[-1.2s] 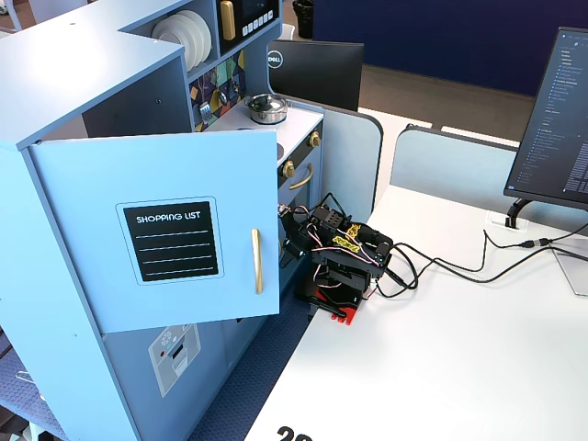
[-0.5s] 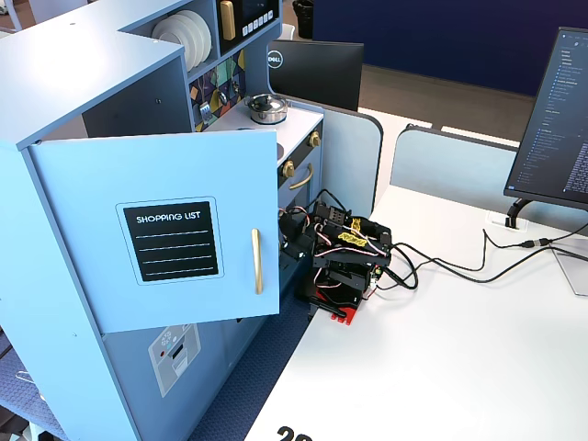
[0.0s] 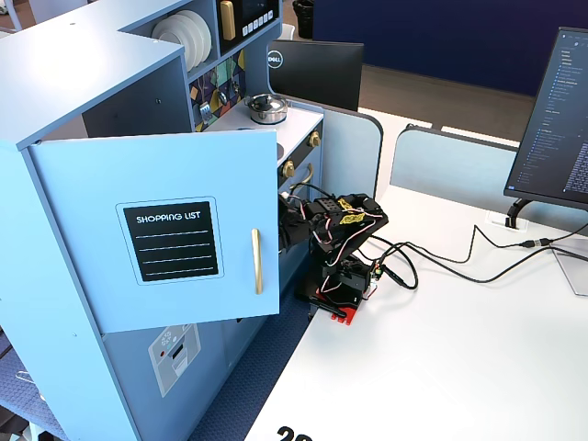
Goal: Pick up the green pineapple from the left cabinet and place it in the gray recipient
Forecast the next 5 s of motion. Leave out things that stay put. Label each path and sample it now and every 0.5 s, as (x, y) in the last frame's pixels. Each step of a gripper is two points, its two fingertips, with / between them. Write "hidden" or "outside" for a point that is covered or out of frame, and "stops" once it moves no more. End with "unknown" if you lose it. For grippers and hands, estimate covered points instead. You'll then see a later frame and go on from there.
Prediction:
black robot gripper: (239, 252)/(239, 244) (228, 249)/(228, 236) (217, 246)/(216, 228) (206, 243)/(205, 220) (190, 241)/(188, 225) (188, 239)/(187, 228) (233, 220)/(233, 209) (237, 175)/(241, 166) (219, 137)/(225, 130) (209, 148)/(218, 136) (218, 155)/(228, 139)

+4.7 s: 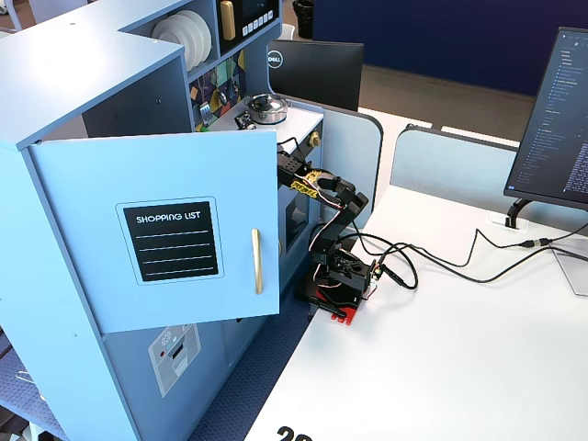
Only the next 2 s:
black robot gripper: (208, 153)/(218, 138) (225, 155)/(234, 141) (239, 197)/(246, 187) (253, 239)/(257, 233) (264, 273)/(266, 270)

